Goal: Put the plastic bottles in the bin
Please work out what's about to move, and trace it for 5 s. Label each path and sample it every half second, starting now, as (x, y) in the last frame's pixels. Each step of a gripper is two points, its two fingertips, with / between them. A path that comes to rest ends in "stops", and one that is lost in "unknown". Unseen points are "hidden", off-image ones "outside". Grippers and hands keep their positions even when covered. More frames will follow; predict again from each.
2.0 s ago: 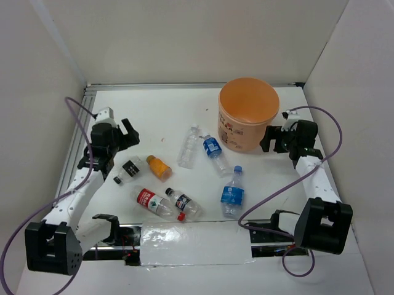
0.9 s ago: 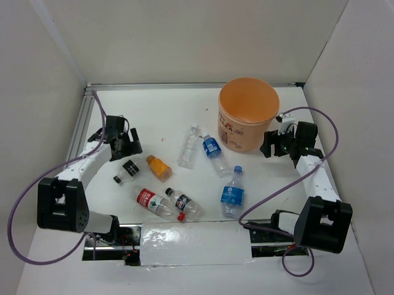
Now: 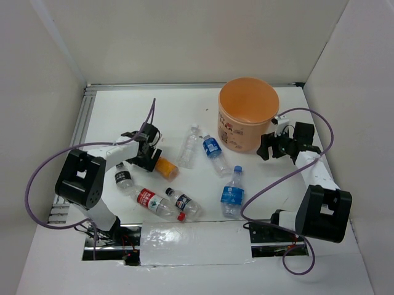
small clear bottle with black label: (124, 179) (123, 178) (122, 178) (138, 159) (174, 108) (235, 92) hidden hidden hidden hidden hidden
large bottle with blue label and blue cap: (233, 193) (233, 193) (233, 193) (233, 193) (233, 193) (233, 193) (233, 193) (233, 193) (231, 195) (228, 199) (219, 171)
robot's left gripper: (132, 163)/(148, 170) (121, 144)/(143, 141) (114, 169)/(135, 166) (122, 175)/(130, 174) (163, 107)/(173, 108) (238, 84)/(245, 86) (235, 92)/(251, 96) (173, 141)/(191, 143) (157, 168)/(175, 167) (147, 181)/(165, 175) (140, 200)/(157, 185)
robot's right gripper: (257, 152)/(272, 146) (255, 153)/(268, 147) (255, 154)/(268, 147) (254, 155)/(267, 147) (248, 165)/(253, 158) (247, 173)/(254, 159) (249, 196)/(246, 175) (246, 200)/(238, 179) (239, 197)/(228, 178) (239, 200)/(231, 190) (228, 170)/(222, 157)

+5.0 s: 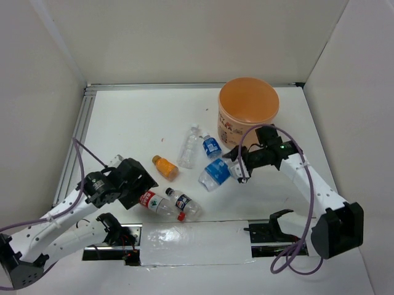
clear bottle with red label: (157, 203) (157, 203) (161, 203) (175, 179) (212, 102) (233, 94) (243, 109) (243, 109) (243, 109) hidden hidden
large bottle with blue label and blue cap: (219, 171) (220, 96) (234, 102) (244, 114) (244, 114) (245, 115) (246, 117) (246, 117) (246, 117) hidden hidden
slim bottle with blue label and white cap: (215, 154) (215, 154) (215, 154) (215, 154) (215, 154) (215, 154) (215, 154) (211, 153) (204, 141) (228, 88) (233, 99)
clear unlabelled bottle: (189, 147) (189, 147) (189, 147) (189, 147) (189, 147) (189, 147) (189, 147) (186, 147) (176, 147) (182, 146) (186, 145)
robot's left gripper: (140, 200)/(157, 185) (141, 208)/(157, 194) (152, 201)/(167, 191) (165, 184)/(174, 181) (212, 80)/(223, 79) (221, 77)/(240, 75) (181, 91)/(203, 92) (166, 173)/(186, 179) (170, 189)/(189, 196) (180, 196)/(192, 200) (197, 175)/(209, 181)
robot's right gripper: (228, 169)/(222, 157) (228, 100)/(231, 84) (239, 107)/(247, 85) (249, 95)/(257, 77) (255, 125)/(259, 118) (230, 170)/(239, 155) (214, 166)/(228, 154) (214, 165)/(222, 160) (204, 158)/(211, 150) (236, 102)/(247, 96) (253, 104)/(274, 96)

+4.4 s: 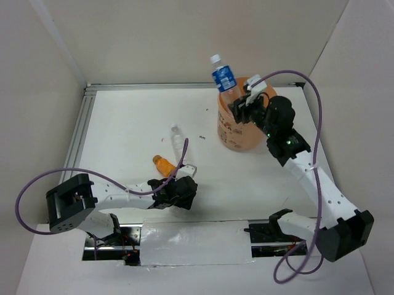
small orange bottle: (166, 167) (166, 167) (166, 167) (166, 167) (166, 167) (166, 167) (166, 167) (166, 167) (166, 167) (164, 166) (183, 134)
small Pepsi bottle: hidden hidden (242, 81) (253, 101) (255, 116) (254, 118) (254, 118) hidden (254, 118) stops
slim bottle with blue label and white cap: (228, 87) (232, 97) (237, 108) (237, 113) stops
clear unlabelled bottle: (182, 146) (185, 145) (189, 145) (191, 144) (191, 144) (191, 144) (187, 143) (200, 92) (230, 88) (243, 99) (243, 100)
robot's left gripper: (178, 196)/(191, 201) (191, 184)/(203, 189) (226, 94)/(240, 98) (241, 90)/(261, 93) (176, 102)/(198, 103) (144, 168)/(163, 161) (150, 171)/(168, 163) (155, 176)/(172, 168) (156, 174)/(173, 165) (157, 175)/(174, 167) (172, 157)/(185, 153)
robot's right gripper: (229, 104)/(240, 97) (248, 106)/(268, 97) (280, 115)/(280, 115) (260, 148)/(278, 138) (216, 168)/(223, 153) (183, 145)/(198, 137) (185, 152)/(194, 148) (188, 101)/(196, 93) (235, 91)/(248, 84) (255, 95)/(273, 85) (273, 118)/(273, 118)

